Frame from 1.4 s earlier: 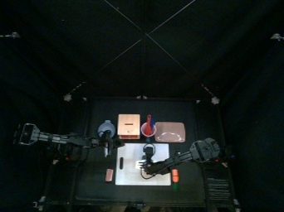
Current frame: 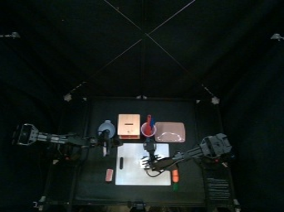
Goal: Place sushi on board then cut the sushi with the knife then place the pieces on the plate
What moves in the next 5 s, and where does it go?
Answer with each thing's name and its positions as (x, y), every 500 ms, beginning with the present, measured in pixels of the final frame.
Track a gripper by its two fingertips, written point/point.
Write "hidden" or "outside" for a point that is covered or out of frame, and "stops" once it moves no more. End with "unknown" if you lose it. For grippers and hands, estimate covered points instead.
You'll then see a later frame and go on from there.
white slotted spatula with black handle: (149, 163) (154, 144) (157, 121) (150, 104) (149, 103) (147, 111) (146, 113) (146, 116) stops
right gripper: (149, 165)/(148, 161) (157, 145)/(155, 142) (159, 121)/(156, 118) (152, 105)/(149, 103) (150, 105)/(147, 102) (149, 111)/(146, 108) (149, 113)/(146, 110) (148, 116)/(145, 113) stops

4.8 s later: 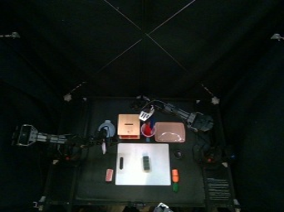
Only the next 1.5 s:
white slotted spatula with black handle: (146, 117) (146, 119) (147, 120) (149, 122)
right gripper: (148, 116)/(145, 114) (148, 118)/(145, 115) (150, 119)/(147, 117) (151, 121)/(148, 119)

